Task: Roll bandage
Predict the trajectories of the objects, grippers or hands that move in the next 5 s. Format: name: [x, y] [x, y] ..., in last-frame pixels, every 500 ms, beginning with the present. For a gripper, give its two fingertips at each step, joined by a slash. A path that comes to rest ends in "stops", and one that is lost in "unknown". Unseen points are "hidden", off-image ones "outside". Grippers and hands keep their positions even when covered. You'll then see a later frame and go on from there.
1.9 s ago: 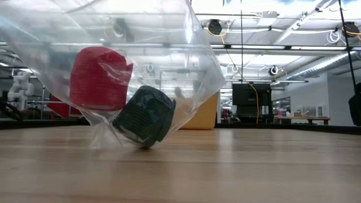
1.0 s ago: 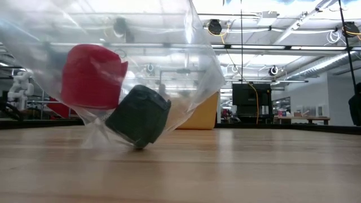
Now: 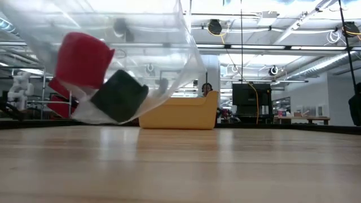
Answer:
clear plastic zip bag: [107, 37] [108, 38] [109, 40] [114, 46] [119, 50] [123, 52] [126, 54] [117, 53] stops
red bandage roll: [83, 61] [82, 63] [84, 66] [93, 72] [100, 77] [99, 77] [104, 80] [97, 80] stops
dark green bandage roll: [120, 96] [120, 99] [123, 101] [136, 107] [146, 111] [146, 113] [149, 114] [142, 115] stops

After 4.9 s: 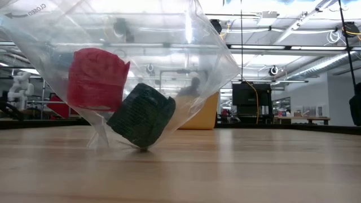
clear plastic zip bag: [118, 53] [115, 53] [113, 53] [112, 53] [113, 53] [117, 53] [116, 53] [108, 53] stops
red bandage roll: [97, 80] [94, 80] [92, 80] [91, 80] [91, 79] [93, 78] [91, 78] [87, 80] stops
dark green bandage roll: [142, 115] [139, 115] [136, 115] [135, 116] [136, 116] [137, 115] [137, 115] [135, 114] [134, 114] [132, 115] [131, 114]

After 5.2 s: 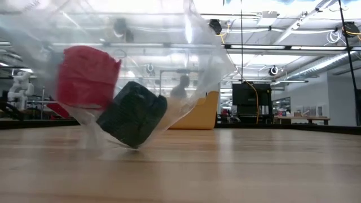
clear plastic zip bag: [112, 52] [130, 46] [178, 27] [99, 51] [136, 44] [168, 40] [178, 42] [186, 44] [185, 46] stops
red bandage roll: [87, 78] [97, 63] [150, 38] [59, 50] [77, 45] [96, 42] [118, 47] [136, 53] [133, 56] [131, 60] [125, 56]
dark green bandage roll: [132, 114] [146, 100] [202, 65] [68, 98] [98, 89] [128, 81] [159, 83] [182, 85] [176, 89] [170, 93] [164, 92]

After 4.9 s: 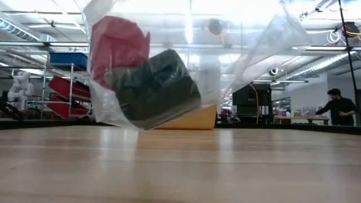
clear plastic zip bag: [183, 48] [185, 47] [190, 42] [205, 34] [226, 25] [240, 18] [242, 17] [240, 12] [244, 10] [246, 10] [241, 9]
red bandage roll: [119, 52] [143, 62] [156, 55] [169, 44] [188, 33] [198, 20] [196, 17] [195, 9] [198, 3] [199, 2] [194, 3]
dark green bandage roll: [157, 90] [187, 94] [207, 86] [223, 74] [245, 60] [260, 47] [260, 47] [254, 40] [260, 29] [263, 25] [253, 31]

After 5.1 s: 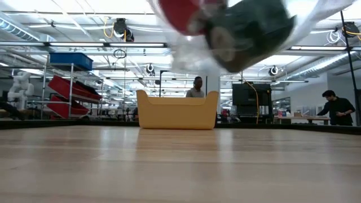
clear plastic zip bag: [240, 8] [158, 6] [189, 3] [189, 18] [188, 34] [187, 62] [182, 80] [182, 89] [186, 94] [182, 96] [175, 96]
red bandage roll: [192, 4] hidden [178, 2] [176, 23] [174, 43] [172, 71] [165, 90] [164, 99] [169, 105] [166, 108] [163, 109]
dark green bandage roll: [250, 33] [141, 15] [197, 15] [191, 36] [185, 57] [183, 83] [174, 102] [173, 112] [180, 116] [178, 117] [176, 117]
robot's left gripper: outside outside outside outside [162, 8]/[162, 8] [160, 38]/[160, 38] [158, 57]/[158, 57] [158, 73]/[158, 73] [155, 74]/[156, 75] [158, 73]/[159, 74] [153, 65]/[157, 66]
robot's right gripper: outside outside outside outside outside [191, 27]/[191, 27] [187, 53]/[187, 53] [187, 65]/[187, 65] [192, 68]/[192, 68] [191, 67]/[193, 69] [194, 51]/[195, 55]

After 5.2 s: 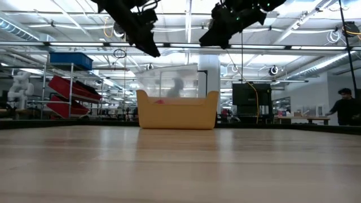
robot's left gripper: [154, 60]/[157, 60] [155, 39]/[157, 35] [154, 24]/[155, 21] [137, 5]/[137, 4] [136, 21]/[136, 21] [125, 43]/[125, 43] [114, 64]/[114, 64] [104, 68]/[104, 68] [98, 68]/[98, 67] [90, 48]/[90, 48] [89, 45]/[89, 45]
robot's right gripper: [197, 45]/[198, 48] [206, 25]/[206, 29] [230, 14]/[229, 16] outside [257, 6]/[257, 6] [255, 33]/[255, 33] [262, 48]/[262, 48] [272, 54]/[272, 54] [276, 53]/[276, 53] [287, 41]/[287, 41] [292, 32]/[292, 32]

